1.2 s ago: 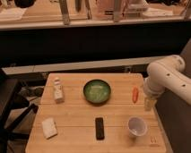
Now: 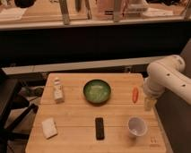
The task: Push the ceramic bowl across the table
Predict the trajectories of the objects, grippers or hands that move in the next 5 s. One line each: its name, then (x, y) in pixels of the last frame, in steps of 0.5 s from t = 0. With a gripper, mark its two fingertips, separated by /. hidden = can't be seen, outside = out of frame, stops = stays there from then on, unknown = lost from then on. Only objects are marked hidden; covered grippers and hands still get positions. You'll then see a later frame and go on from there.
robot's right gripper: (148, 109)/(142, 88) (148, 109)/(142, 88) (147, 109)/(141, 87) (138, 102)/(132, 82) (131, 98)/(125, 79) (127, 96)/(121, 78) (125, 95)/(119, 78) (125, 95)/(119, 78) (124, 94)/(118, 78) (122, 91)/(119, 81) (120, 88)/(119, 86)

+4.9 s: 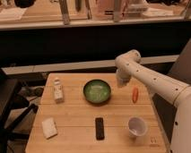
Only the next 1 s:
robot's right gripper: (121, 88)/(119, 85) (118, 89)/(117, 87) (114, 92)/(113, 91)

